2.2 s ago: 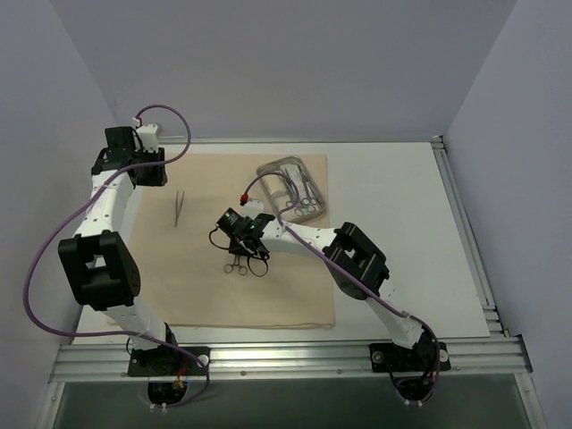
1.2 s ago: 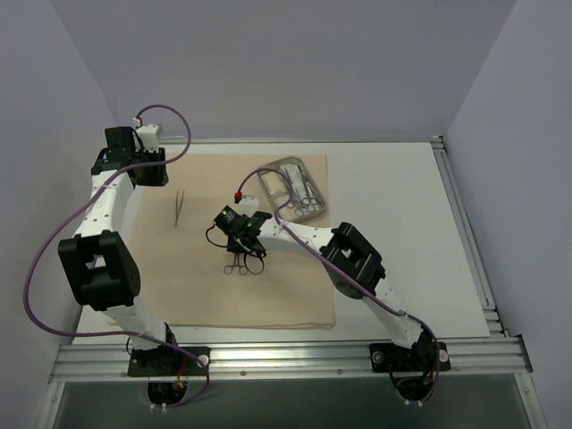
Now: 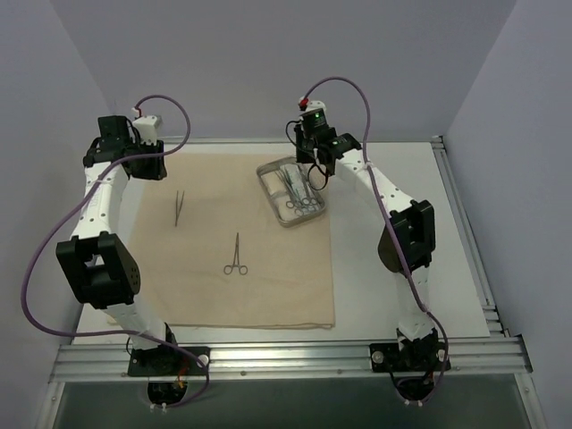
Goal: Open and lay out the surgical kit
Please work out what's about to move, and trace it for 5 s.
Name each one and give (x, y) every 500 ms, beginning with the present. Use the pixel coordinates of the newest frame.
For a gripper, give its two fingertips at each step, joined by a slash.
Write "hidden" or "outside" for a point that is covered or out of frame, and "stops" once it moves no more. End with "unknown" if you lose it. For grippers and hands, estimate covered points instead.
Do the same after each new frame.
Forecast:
steel surgical scissors: (306, 189) (306, 189) (306, 189) (306, 189) (306, 189) (305, 188) (304, 186) (304, 183) (302, 180) (292, 178) (270, 207)
robot's left gripper: (157, 172)/(166, 174) (163, 180)/(171, 180) (164, 181)/(172, 181) (164, 181)/(172, 181) (164, 181)/(173, 181) (165, 181)/(173, 181) (165, 181)/(174, 181) (166, 181)/(174, 181) (166, 181)/(174, 181) (165, 181)/(173, 181) (160, 185)/(169, 185)
robot's right gripper: (296, 157)/(301, 156) (302, 177)/(305, 176) (301, 186)/(308, 185) (296, 188)/(304, 188) (298, 187)/(303, 188) (303, 191)/(310, 190) (300, 191)/(307, 191) (299, 189)/(302, 189) (297, 184)/(300, 184) (293, 178)/(296, 178) (260, 216)/(263, 216)

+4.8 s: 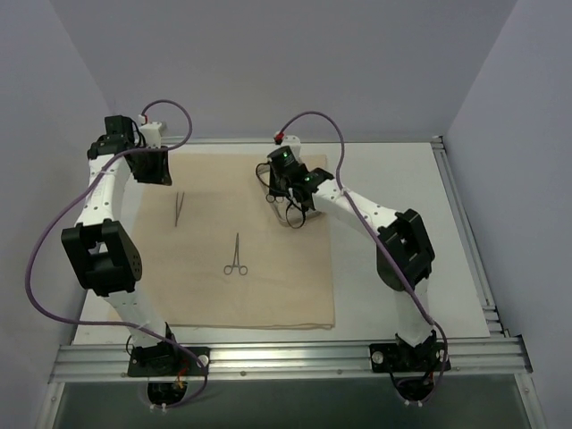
steel surgical scissors: (276, 183) (264, 236) (260, 257) stops
robot's right gripper: (273, 186)/(276, 186) (258, 254)/(261, 254) (259, 256)/(262, 256) (263, 257)/(266, 257) (259, 257)/(265, 257) (258, 257)/(265, 257) (260, 256)/(269, 256) (260, 256)/(269, 256) (264, 196)/(273, 195) (301, 172)/(306, 171) (293, 189)/(298, 187)

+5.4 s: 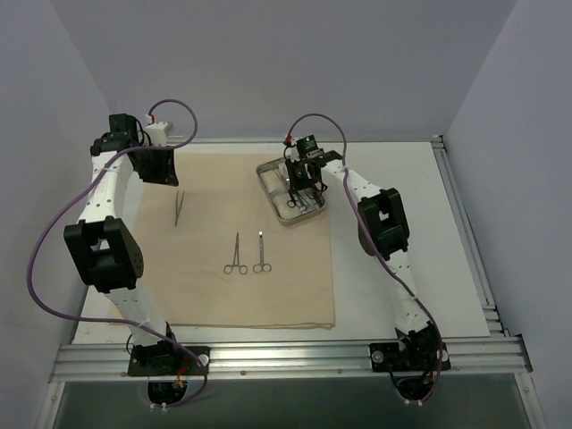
long ring-handled steel forceps: (297, 193) (297, 191) (297, 187) (274, 190) (231, 219) (207, 247) (208, 250) stops
robot's left gripper: (170, 183)/(178, 184) (169, 183)/(178, 184) (170, 183)/(178, 184) (171, 183)/(179, 184) (162, 193)/(171, 193) (155, 190)/(165, 191) (155, 191)/(165, 192) (155, 191)/(165, 192) (155, 191)/(165, 192) (155, 191)/(165, 193) (158, 186)/(167, 188)
robot's right gripper: (291, 191)/(295, 190) (291, 191)/(293, 190) (291, 172)/(293, 171) (280, 168)/(283, 168) (227, 202)/(231, 202) (204, 239)/(207, 239) (208, 237)/(211, 237) (211, 238)/(214, 239) (209, 236)/(215, 237) (206, 209)/(215, 208) (280, 165)/(284, 165)

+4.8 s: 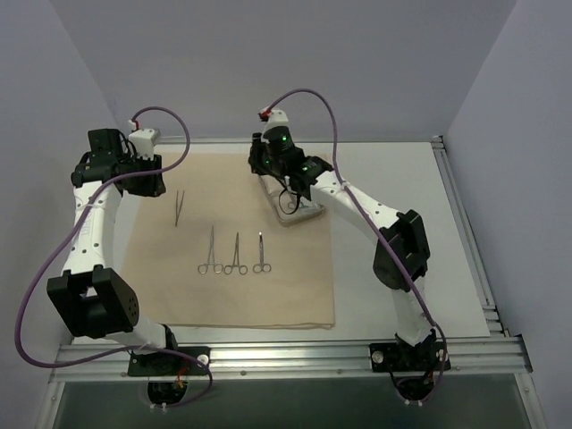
pointed steel surgical scissors: (290, 190) (290, 190) (290, 190) (290, 190) (292, 187) (299, 170) (286, 223) (285, 237) (283, 248) (281, 253) (282, 253)
robot's right gripper: (248, 162)/(254, 161) (287, 181)/(290, 180) (287, 189)/(292, 188) (287, 193)/(291, 192) (288, 192)/(291, 191) (292, 167)/(295, 167) (283, 220)/(286, 220) (287, 240)/(291, 240) (284, 246)/(288, 246) stops

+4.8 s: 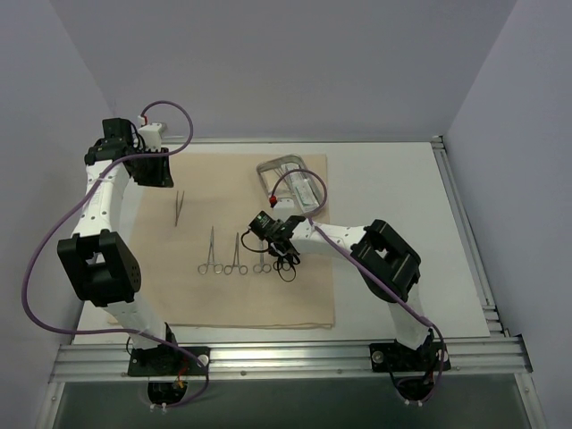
thin steel tweezers: (286, 181) (286, 181) (286, 181) (286, 181) (286, 181) (286, 181) (286, 181) (287, 181) (290, 170) (265, 173) (248, 177)
robot's left gripper: (164, 183)/(173, 184) (164, 183)/(173, 184) (164, 183)/(173, 184) (165, 182)/(173, 183) (160, 177)/(169, 178) (164, 180)/(173, 181) (165, 181)/(173, 182) (165, 181)/(173, 182) (165, 181)/(174, 182) (179, 184)/(188, 185) (224, 196)/(235, 199)
robot's right gripper: (281, 249)/(285, 248) (281, 248)/(285, 248) (281, 248)/(287, 248) (285, 190)/(293, 189) (292, 171)/(296, 170) (289, 180)/(293, 179) (287, 179)/(291, 179) (287, 180)/(289, 179) (294, 159)/(296, 159) (260, 171)/(262, 171) (245, 179)/(247, 180)

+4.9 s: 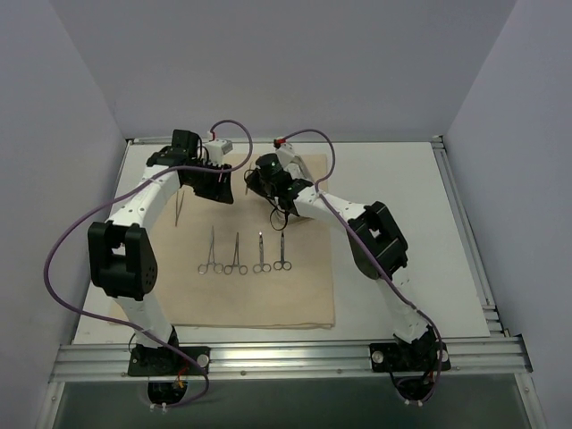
thin steel tweezers: (248, 178) (241, 173) (240, 172) (240, 172) (248, 166) (253, 165) (254, 167) (258, 169) (255, 174) (251, 177) (250, 178)
robot's left gripper: (222, 198)/(233, 201) (234, 188)/(244, 190) (239, 189)/(242, 189) (241, 190)/(241, 190) (246, 188)/(246, 188) (250, 186)/(250, 186) (254, 187)/(254, 187) (242, 173)/(252, 179) (251, 175)/(257, 181) stops
robot's right gripper: (247, 179)/(249, 180) (239, 175)/(241, 176) (237, 175)/(239, 176) (238, 175)/(246, 177) (266, 154)/(281, 148) (253, 162)/(261, 158) (248, 158)/(250, 157) (260, 159)/(262, 160) (254, 159)/(256, 159) (251, 162)/(253, 163) (253, 164)/(255, 164)

